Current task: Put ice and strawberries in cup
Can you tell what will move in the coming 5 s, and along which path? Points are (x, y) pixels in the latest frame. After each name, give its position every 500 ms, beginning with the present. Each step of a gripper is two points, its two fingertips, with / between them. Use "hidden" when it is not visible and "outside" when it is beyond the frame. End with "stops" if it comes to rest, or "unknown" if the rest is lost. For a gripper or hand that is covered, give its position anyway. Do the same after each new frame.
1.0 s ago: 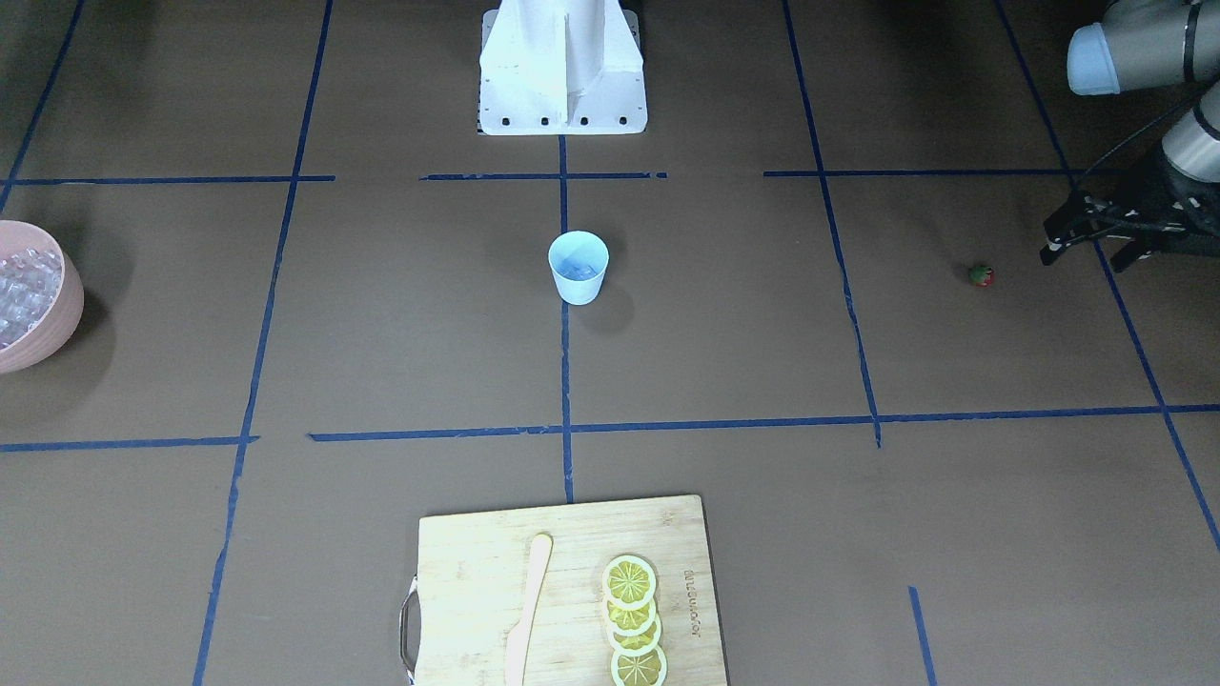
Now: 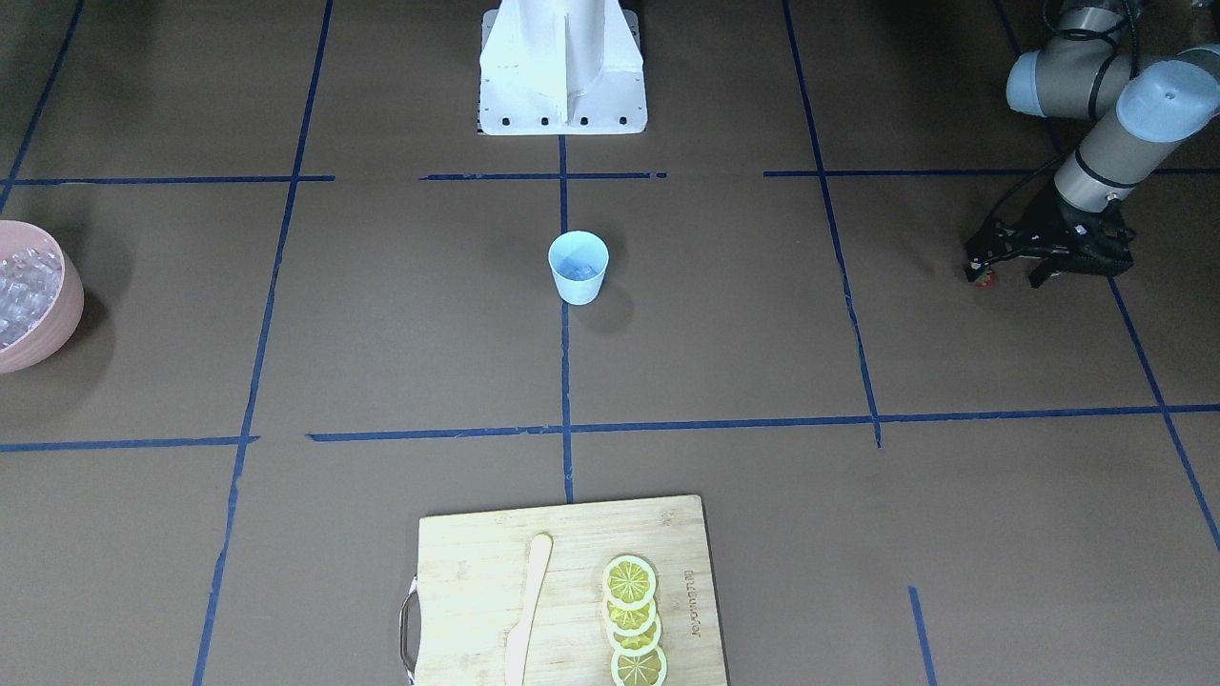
red strawberry: (982, 274) (982, 274) (978, 269) (967, 253) (957, 237) (892, 221) (775, 206) (658, 191) (608, 219) (575, 243) (580, 253)
black robot gripper: (972, 276)/(1035, 284) (968, 278)/(1027, 285) (961, 273)/(1014, 280) (951, 257)/(994, 263) (941, 241)/(974, 245) (876, 226)/(906, 229) (759, 213)/(790, 214) (641, 200)/(674, 199) (591, 228)/(623, 226) (555, 247)/(592, 245) (548, 245)/(601, 241)

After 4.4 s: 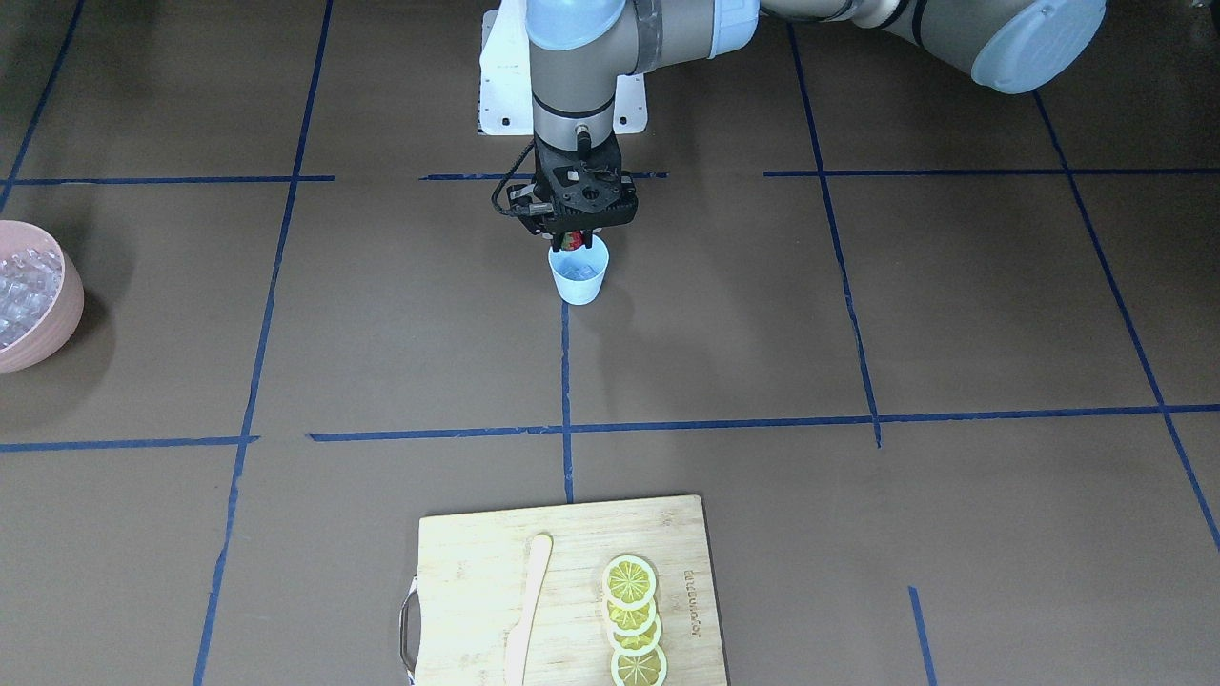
red strawberry: (574, 240) (579, 250) (583, 260) stops
black robot gripper: (557, 248)/(589, 246) (550, 246)/(599, 242) (543, 244)/(608, 238) (555, 241)/(633, 235) (654, 234)/(734, 236) (859, 235)/(931, 239) (1064, 236)/(1129, 241) outside outside outside outside

